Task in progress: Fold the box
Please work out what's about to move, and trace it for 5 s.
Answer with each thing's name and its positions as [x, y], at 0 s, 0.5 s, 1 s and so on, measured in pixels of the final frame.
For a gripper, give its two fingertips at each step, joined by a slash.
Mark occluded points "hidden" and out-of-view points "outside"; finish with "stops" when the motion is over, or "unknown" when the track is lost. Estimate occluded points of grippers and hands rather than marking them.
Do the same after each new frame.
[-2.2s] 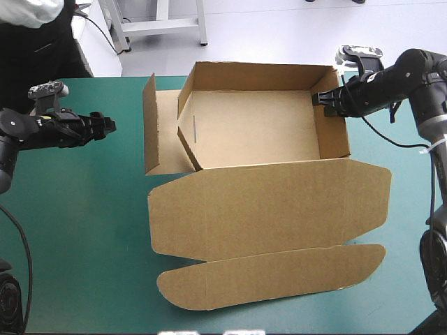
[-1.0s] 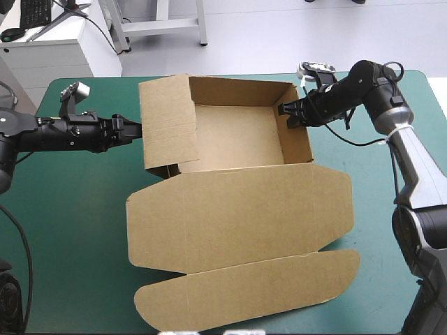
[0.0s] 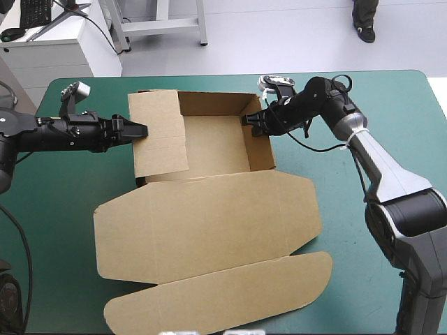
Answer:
brown cardboard box: [206, 218] [201, 226] [200, 230] [196, 233] [202, 226] [220, 217] [229, 221] [233, 228] stops
left gripper: [147, 128]/[147, 133] [141, 148]/[140, 153] [136, 163]/[127, 168] [129, 167]/[115, 170] [130, 159]/[121, 161] [153, 144]/[145, 145] [170, 150]/[160, 150] [180, 163]/[168, 161] [189, 118]/[179, 118] [147, 59]/[136, 59] [84, 96]/[73, 96]
right gripper: [254, 133]/[262, 133] [242, 139]/[250, 138] [236, 144]/[244, 143] [237, 148]/[246, 146] [248, 140]/[256, 139] [270, 133]/[277, 132] [278, 141]/[286, 140] [279, 153]/[288, 152] [279, 132]/[287, 131] [285, 115]/[293, 114] [283, 120]/[291, 120]

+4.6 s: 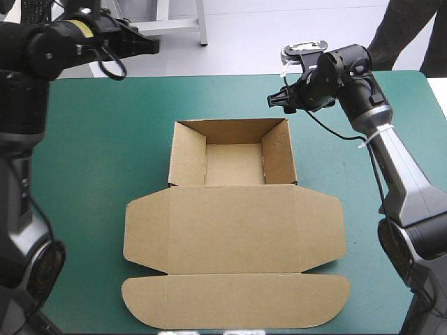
brown cardboard box: [234, 229] [234, 229] [234, 229] [235, 230] [237, 232] [281, 207] [363, 195] [388, 205] stops
left gripper: [140, 50]/[129, 50] [75, 103]/[63, 103] [71, 200]/[61, 199] [72, 265]/[62, 263] [77, 275]/[68, 273] stops
right gripper: [286, 112]/[294, 112] [282, 121]/[291, 121] [276, 141]/[293, 140] [274, 155]/[293, 153] [281, 158]/[289, 157] [331, 138]/[338, 138] [424, 137]/[432, 138] outside outside [405, 208]/[446, 209] [393, 247]/[436, 249]

